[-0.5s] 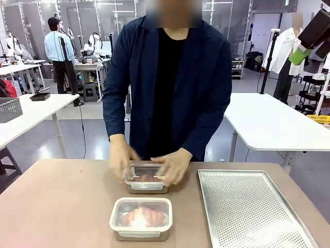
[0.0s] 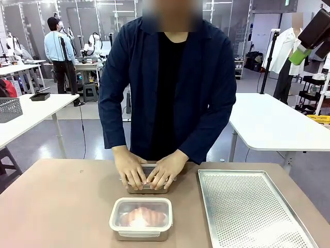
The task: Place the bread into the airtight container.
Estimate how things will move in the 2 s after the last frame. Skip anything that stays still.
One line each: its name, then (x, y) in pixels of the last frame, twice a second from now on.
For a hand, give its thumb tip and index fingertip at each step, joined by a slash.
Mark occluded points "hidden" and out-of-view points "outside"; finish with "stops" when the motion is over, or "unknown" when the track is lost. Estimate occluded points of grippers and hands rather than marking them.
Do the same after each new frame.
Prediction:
human hand on the left: (146, 162)/(145, 183) (136, 159)/(133, 172) (126, 156)/(121, 160) (128, 159)/(123, 162) (133, 160)/(128, 163)
human hand on the right: (156, 163)/(147, 182) (184, 152)/(176, 166) (211, 141)/(205, 151) outside (190, 161)/(195, 164)

